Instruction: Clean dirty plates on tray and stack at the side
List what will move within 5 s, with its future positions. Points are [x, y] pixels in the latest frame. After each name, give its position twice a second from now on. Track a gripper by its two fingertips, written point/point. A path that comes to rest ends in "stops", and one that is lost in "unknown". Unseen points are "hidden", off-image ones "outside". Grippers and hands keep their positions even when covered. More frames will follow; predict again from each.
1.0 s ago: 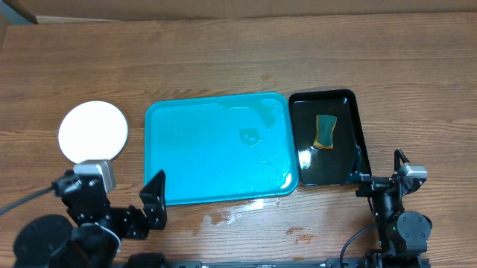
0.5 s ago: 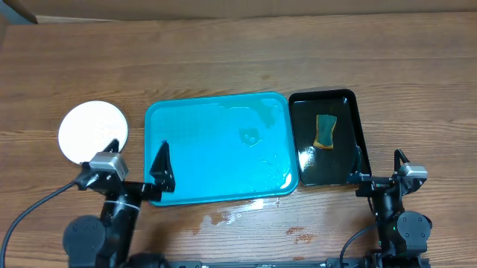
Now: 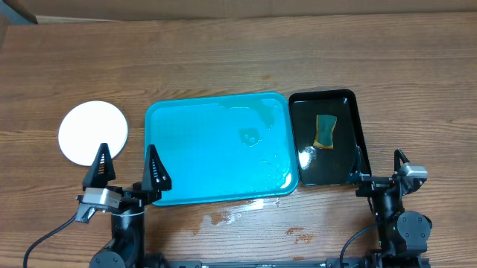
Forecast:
robot's left gripper: [106, 144]/[149, 144] [122, 152]/[159, 147] [131, 158]/[170, 156] stops

